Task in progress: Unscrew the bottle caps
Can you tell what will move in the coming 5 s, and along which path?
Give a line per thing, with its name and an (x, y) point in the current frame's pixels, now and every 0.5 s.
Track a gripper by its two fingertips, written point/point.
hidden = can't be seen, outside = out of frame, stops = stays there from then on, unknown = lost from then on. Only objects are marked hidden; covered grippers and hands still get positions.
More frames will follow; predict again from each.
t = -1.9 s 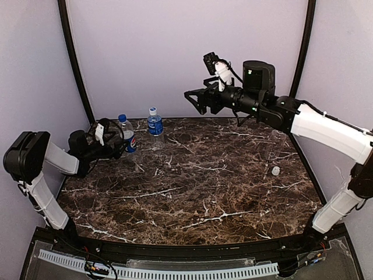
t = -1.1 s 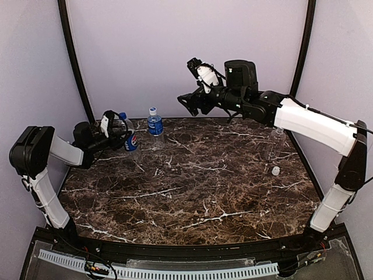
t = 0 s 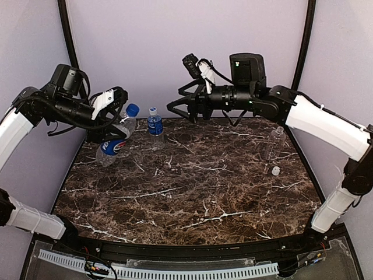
clear Pepsi bottle: (117, 137) (134, 139) (138, 142) (141, 141) (148, 139) (149, 135) (142, 124) (141, 123) (140, 123) (144, 135) (142, 168)
blue bottle cap: (132, 110) (151, 111) (156, 115) (158, 115) (165, 113) (168, 109) (171, 111) (170, 111) (171, 111) (172, 125) (173, 160)
robot's left gripper: (124, 123)/(125, 136) (143, 125)/(144, 137) (147, 127)/(147, 139) (148, 121)/(149, 144) (147, 130)/(153, 153) (150, 132)/(153, 145) (142, 119)/(147, 131) (139, 113)/(143, 125) (139, 112)/(144, 123) (146, 133)/(149, 144) (147, 170)/(146, 180)
robot's right gripper: (168, 108)/(179, 92) (150, 115)/(158, 100) (146, 116)/(150, 109) (148, 114)/(151, 109) (155, 112)/(158, 108) (158, 107)/(161, 102) (168, 102)/(181, 98) (166, 105)/(175, 105) (169, 108)/(173, 108) (171, 129)/(173, 123) (176, 169)/(172, 159)

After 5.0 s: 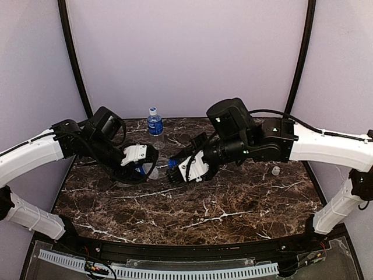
clear Pepsi bottle: (142, 170) (146, 161) (146, 136) (145, 127) (145, 129) (145, 129) (145, 134) (143, 174) (146, 172) (147, 147) (145, 129)
blue bottle cap: (173, 163) (179, 150) (178, 125) (174, 115) (176, 117) (177, 118) (176, 124) (173, 168) (178, 164) (178, 137) (174, 118)
robot's left gripper: (147, 170)/(146, 180) (154, 161)/(154, 171) (149, 129)/(152, 139) (144, 118)/(148, 127) (145, 119)/(149, 128) (146, 120)/(150, 129) (148, 126)/(151, 135) (151, 173)/(150, 181) (154, 171)/(154, 178) (151, 135)/(154, 142) (146, 119)/(149, 126)
robot's right gripper: (176, 169)/(172, 160) (180, 171)/(171, 141) (181, 106)/(195, 86) (173, 106)/(185, 104) (172, 113)/(180, 112) (173, 118)/(180, 117) (174, 126)/(177, 123) (176, 176)/(172, 167) (179, 181)/(165, 156) (179, 119)/(191, 90) (169, 119)/(180, 115)

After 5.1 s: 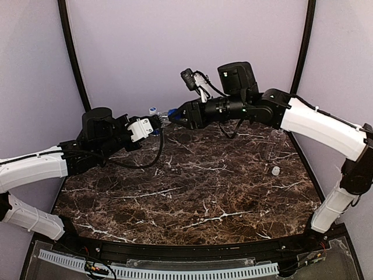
clear Pepsi bottle: (145, 127) (145, 133) (146, 164) (144, 180) (145, 180) (147, 170) (148, 154) (148, 152) (150, 151) (156, 148) (159, 146)
blue bottle cap: (173, 115) (174, 122) (176, 159) (175, 178) (179, 177) (185, 161) hidden hidden hidden (250, 173) (250, 173)
robot's left gripper: (146, 119)/(149, 126) (146, 119)/(149, 126) (153, 160)/(153, 167) (149, 181)/(148, 187) (151, 180)/(150, 185) (152, 171)/(152, 176) (151, 152)/(152, 157) (151, 150)/(152, 156) (151, 150)/(153, 156) (162, 150)/(163, 157) (166, 149)/(166, 156)
robot's right gripper: (170, 118)/(179, 115) (172, 117)/(177, 115) (177, 167)/(177, 157) (176, 184)/(172, 178) (180, 179)/(176, 173) (204, 129)/(205, 120) (242, 161)/(247, 158) (249, 175)/(254, 173) (245, 174)/(257, 169) (208, 121)/(214, 95) (165, 137)/(162, 111)

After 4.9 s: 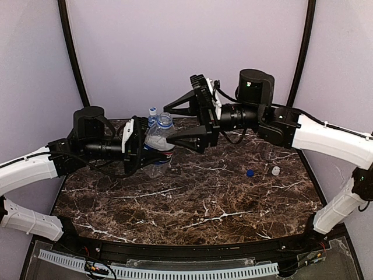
clear Pepsi bottle: (159, 146) (159, 145) (167, 146) (236, 135) (249, 136) stops
robot's left gripper: (166, 149)/(166, 156) (166, 148)/(166, 156) (161, 138)/(166, 169) (131, 145)/(146, 167) (109, 157)/(127, 172) (109, 156)/(127, 171) (109, 156)/(127, 170) (111, 157)/(128, 171) (106, 148)/(125, 160) (109, 143)/(127, 154) (112, 140)/(129, 152)
robot's right gripper: (168, 139)/(165, 110) (159, 130)/(158, 119) (161, 129)/(161, 122) (229, 115)/(235, 113) (248, 117)/(253, 117) (248, 118)/(253, 117) (244, 121)/(257, 118) (241, 105)/(260, 101) (192, 72)/(208, 65) (153, 114)/(167, 106) (149, 117)/(162, 109)

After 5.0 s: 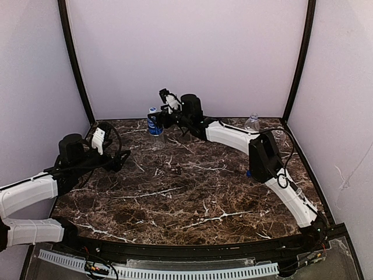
Pocari Sweat bottle with white cap: (155, 129) (155, 129) (154, 129) (155, 121) (143, 126) (144, 135) (144, 131) (141, 129) (137, 126) stops
robot's left gripper: (112, 140)/(129, 152) (112, 141)/(130, 152) (113, 140)/(130, 151) (113, 138)/(130, 150) (130, 126)/(143, 142) (142, 134)/(149, 146) (142, 132)/(150, 144) (136, 128)/(144, 139) (129, 120)/(136, 133) stops
robot's right gripper: (149, 117)/(162, 109) (149, 113)/(159, 107) (150, 114)/(156, 110) (152, 110)/(155, 108) (145, 98)/(149, 95) (144, 107)/(147, 104) (144, 104)/(148, 101) (147, 105)/(156, 97) (153, 99)/(168, 96) (154, 118)/(164, 116) (157, 118)/(163, 117)

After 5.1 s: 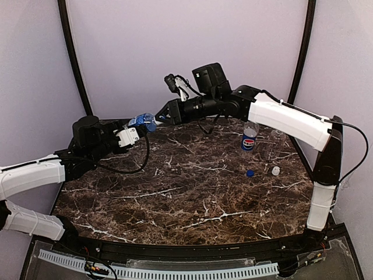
Pocari Sweat bottle with white cap: (136, 125) (138, 139) (143, 166) (143, 169) (146, 156) (141, 138) (140, 134) (141, 143) (144, 170) (143, 183) (145, 180)
robot's left gripper: (131, 120)/(136, 132) (138, 135)/(142, 148) (147, 166)/(146, 179) (146, 170)/(145, 182) (145, 153)/(148, 166) (137, 133)/(142, 144) (135, 130)/(141, 141) (136, 132)/(142, 143) (145, 174)/(145, 186) (142, 182)/(142, 193) (147, 174)/(146, 184)
robot's right gripper: (157, 118)/(163, 117) (161, 134)/(163, 129) (164, 163)/(160, 153) (167, 167)/(160, 154) (169, 157)/(167, 119) (157, 114)/(172, 107) (156, 123)/(167, 120) (157, 127)/(162, 124) (164, 173)/(162, 165) (167, 181)/(163, 174) (165, 178)/(154, 146)

